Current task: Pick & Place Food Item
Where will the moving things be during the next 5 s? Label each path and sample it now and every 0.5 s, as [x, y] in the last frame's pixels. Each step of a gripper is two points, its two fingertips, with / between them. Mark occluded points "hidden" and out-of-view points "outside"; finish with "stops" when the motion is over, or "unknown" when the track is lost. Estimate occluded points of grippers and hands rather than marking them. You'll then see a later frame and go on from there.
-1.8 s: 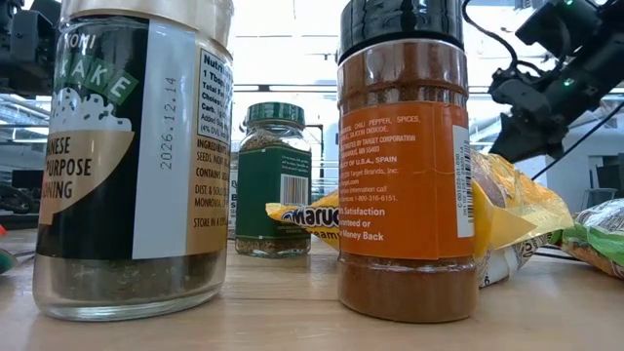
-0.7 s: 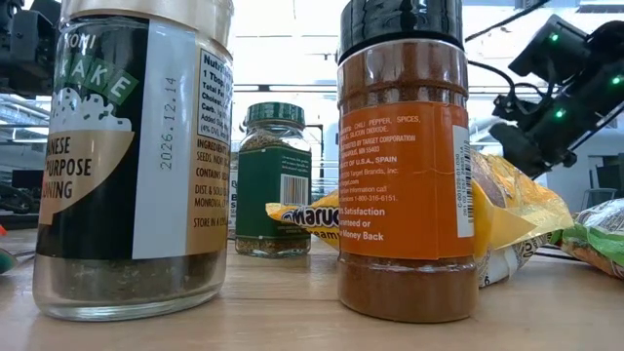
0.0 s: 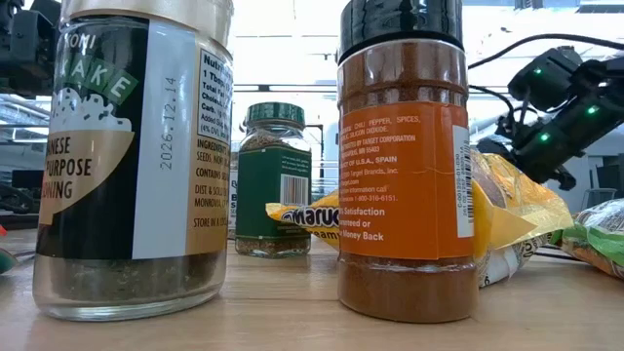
right gripper: [477, 144]/[497, 200] [471, 137]/[487, 200] [453, 141]/[473, 200] [444, 137]/[463, 195] [414, 78]/[419, 102] [439, 58]/[452, 70] [461, 95]/[478, 106] [482, 147]/[502, 159] [503, 199]/[527, 212] [511, 217]/[522, 224] [485, 150]/[491, 155]

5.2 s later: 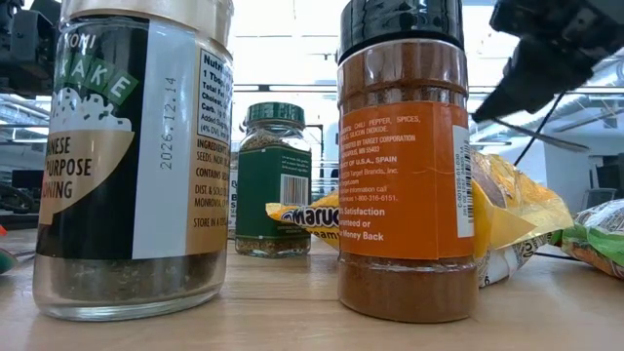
right gripper: [472, 115]/[477, 121] [419, 86]/[424, 91] [400, 109]/[405, 114] [403, 153]/[408, 158] [402, 174]/[411, 179] [398, 180]/[413, 185] [395, 176]/[415, 182] [399, 108]/[419, 118] [390, 39]/[409, 54] [403, 70]/[422, 83] [416, 101]/[436, 112]

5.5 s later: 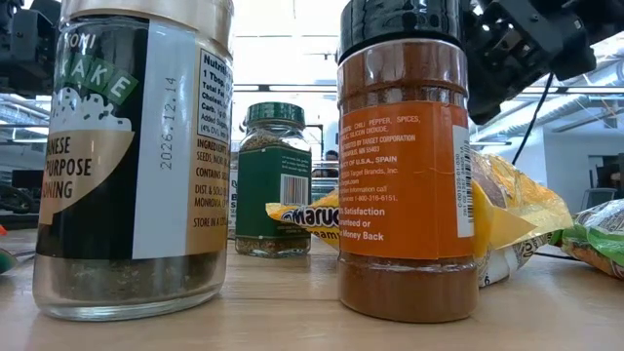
left gripper: [122, 73]/[102, 78] [122, 73]/[102, 78] [144, 68]/[125, 73] [151, 66]/[132, 71] [151, 66]/[132, 71] [151, 66]/[132, 71] [160, 58]/[140, 63] [182, 37]/[162, 42] outside [375, 34]/[361, 49] [383, 46]/[372, 57]
right gripper: [429, 132]/[449, 141] [424, 112]/[444, 122] [437, 104]/[455, 114] [470, 132]/[485, 141] [471, 139]/[482, 147] [472, 147]/[479, 153] [461, 137]/[466, 141] [432, 100]/[437, 105] [411, 68]/[416, 73] stops

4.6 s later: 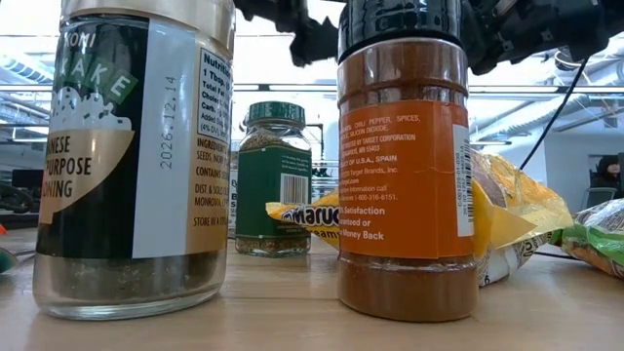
orange snack packet: hidden hidden hidden [331, 57] [309, 103] [293, 148] hidden hidden hidden hidden hidden
left gripper: [375, 34]/[361, 49] [385, 49]/[375, 59] [375, 32]/[369, 38] [343, 19]/[340, 24] [306, 74]/[302, 79] [289, 121]/[284, 126] [257, 151]/[250, 155] [217, 175]/[209, 178] [188, 187]/[175, 189] [187, 182]/[162, 185] [200, 167]/[163, 172]

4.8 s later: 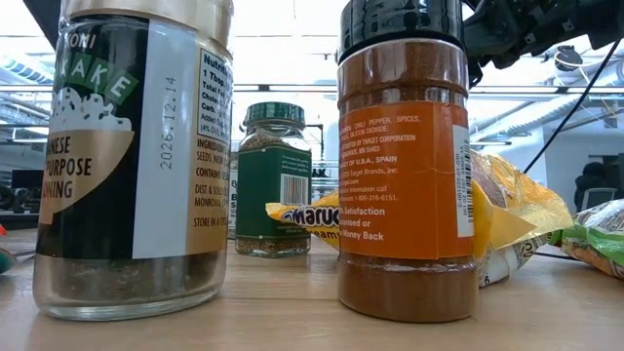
white food pouch: [237, 193] [237, 193] [237, 193] [237, 193] [237, 193] [239, 176] [243, 106] [232, 96] hidden hidden hidden
left gripper: [190, 171]/[156, 175] [215, 163]/[174, 167] [239, 154]/[192, 159] [263, 146]/[210, 151] [254, 160]/[219, 163] [249, 140]/[239, 143] [258, 66]/[249, 71] [246, 76]/[237, 81] [228, 151]/[218, 154] [219, 175]/[210, 178] [224, 175]/[197, 180]

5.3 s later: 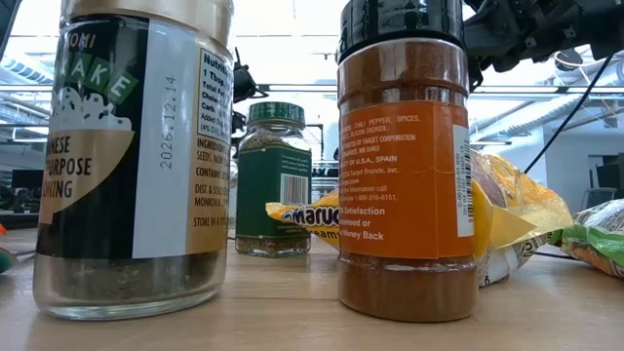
red snack packet: hidden hidden hidden hidden hidden hidden hidden [356, 154] [351, 107] [355, 59] hidden
left gripper: [226, 175]/[190, 180] [229, 137]/[190, 146] [294, 56]/[273, 74] [271, 55]/[265, 82] [263, 36]/[260, 68] [264, 40]/[261, 73] [265, 38]/[261, 75] [268, 32]/[262, 75] [291, 16]/[287, 72] [314, 9]/[313, 75] [325, 4]/[327, 64]
right gripper: [400, 61]/[414, 81] [400, 61]/[414, 81] [400, 61]/[414, 81] [405, 83]/[419, 107] [424, 161]/[444, 195] [429, 185]/[444, 214] [429, 189]/[437, 204] [403, 152]/[408, 162] [379, 86]/[383, 96] [382, 43]/[385, 53] [391, 25]/[394, 35]

